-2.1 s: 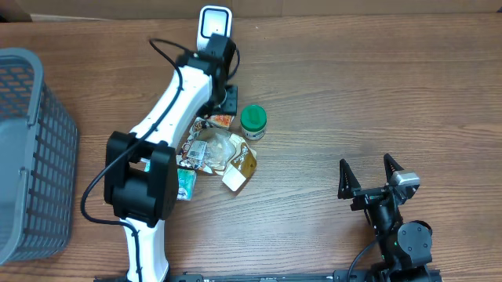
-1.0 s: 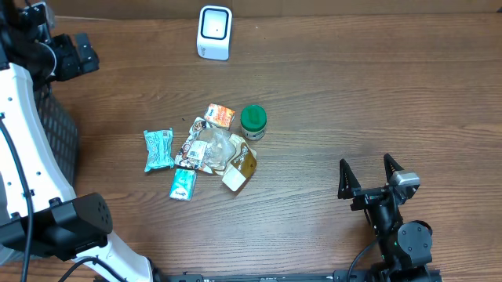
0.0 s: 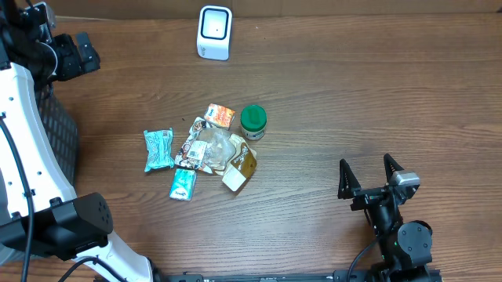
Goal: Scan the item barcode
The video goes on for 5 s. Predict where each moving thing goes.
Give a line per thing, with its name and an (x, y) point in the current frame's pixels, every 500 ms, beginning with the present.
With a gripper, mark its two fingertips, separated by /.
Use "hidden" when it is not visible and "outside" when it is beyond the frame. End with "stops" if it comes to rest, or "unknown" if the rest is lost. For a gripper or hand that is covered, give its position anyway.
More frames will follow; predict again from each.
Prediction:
jar with green lid: (253, 122) (253, 122) (253, 122) (253, 122) (253, 122) (253, 122) (253, 122) (253, 122) (256, 122) (270, 118) (280, 117)
robot's right gripper: (343, 162)/(383, 156) (344, 161)/(383, 155) (336, 163)/(376, 147) (315, 120)/(353, 100) (294, 100)/(329, 89) (266, 100)/(298, 85) (246, 114)/(274, 94) (236, 128)/(263, 109) (246, 123)/(265, 112) (272, 111)/(290, 102) (274, 121)/(284, 105)

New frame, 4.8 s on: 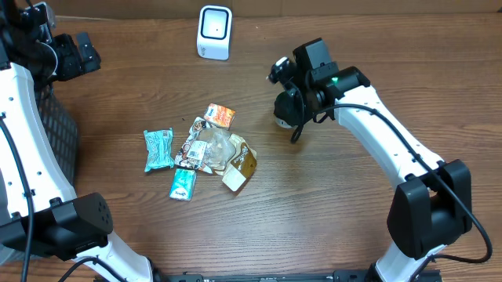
jar with green lid: (287, 112) (279, 122) (277, 126) (276, 126) (277, 126) (278, 119) (273, 98) (278, 76) (264, 66) hidden hidden
robot's right gripper: (278, 115)/(292, 100) (272, 130)/(282, 112) (265, 128)/(286, 104) (267, 136)/(284, 109) (271, 132)/(281, 116) (273, 119)/(289, 109) (265, 95)/(283, 90) (281, 72)/(286, 72) (269, 69)/(281, 69) (236, 9)/outside (223, 0)/outside

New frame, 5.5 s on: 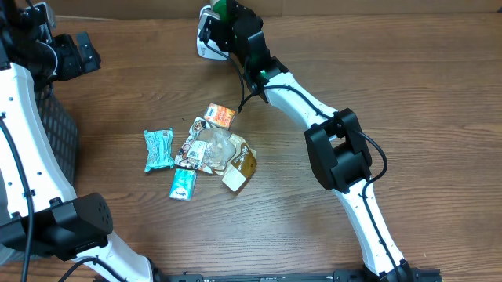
jar with green lid: (221, 9) (218, 6) (217, 6) (216, 4) hidden hidden (374, 124) (396, 123) (405, 123) stops
robot's right gripper: (222, 20)/(229, 2) (219, 15)/outside (218, 19)/(223, 1) (216, 9)/outside (271, 23)/(295, 13) (326, 92)/(349, 93) (369, 118)/(390, 126) (402, 109)/(420, 121) (399, 115)/(417, 127) (392, 118)/(417, 133) (337, 83)/(371, 97)

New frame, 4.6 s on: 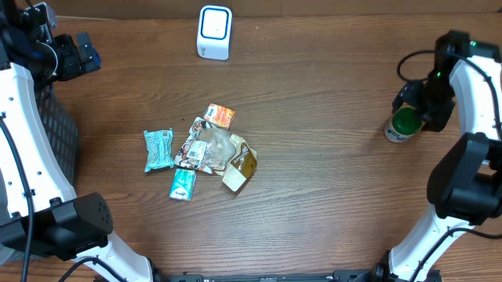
brown and clear snack pouch: (217, 154) (217, 154) (217, 154) (217, 154) (214, 156) (220, 152) (233, 143) (247, 134) (261, 125) (261, 126) (263, 131)
small orange packet: (220, 116) (220, 116) (220, 116) (220, 116) (220, 116) (225, 109) (229, 104) stops
robot's right gripper: (395, 111)/(421, 126) (315, 85)/(349, 98) (235, 122)/(264, 121) (229, 138)/(247, 132) (226, 156)/(240, 149) (234, 156)/(234, 156) (253, 122)/(253, 122) (262, 136)/(293, 141) (280, 123)/(300, 133) (272, 133)/(284, 142) (268, 141)/(268, 141)

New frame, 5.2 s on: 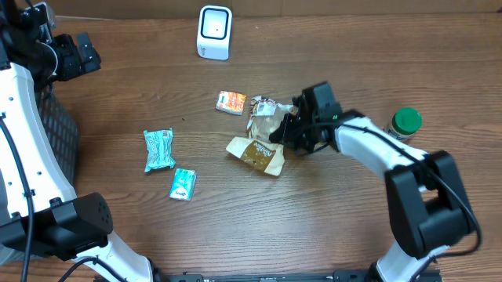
brown and clear snack pouch: (264, 135) hidden hidden hidden (259, 8) (235, 13) (238, 13) (267, 31) (347, 73) (347, 121) (356, 128)
robot's right gripper: (272, 138)/(272, 138) (265, 106)/(265, 106) (273, 96)/(273, 96) (271, 4)/(271, 4) (254, 6)/(254, 6) (238, 18)/(238, 18) (239, 18)/(239, 18) (285, 18)/(285, 18) (359, 74)/(359, 74) (360, 116)/(360, 116) (355, 113)/(380, 124)

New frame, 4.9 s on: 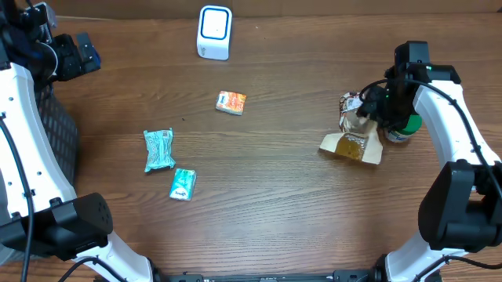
small orange packet: (231, 103) (231, 103) (231, 103) (231, 103) (231, 103) (231, 103) (224, 120) (228, 140) (230, 136) (229, 127) (229, 121)
robot's right gripper: (357, 113)/(377, 122) (349, 69)/(378, 81) (254, 70)/(271, 70) (210, 92)/(225, 88) (211, 95)/(227, 90) (215, 86)/(230, 82) (206, 108)/(218, 104) (229, 129)/(238, 126) (222, 158)/(222, 158) (244, 139)/(244, 139) (227, 107)/(227, 107)

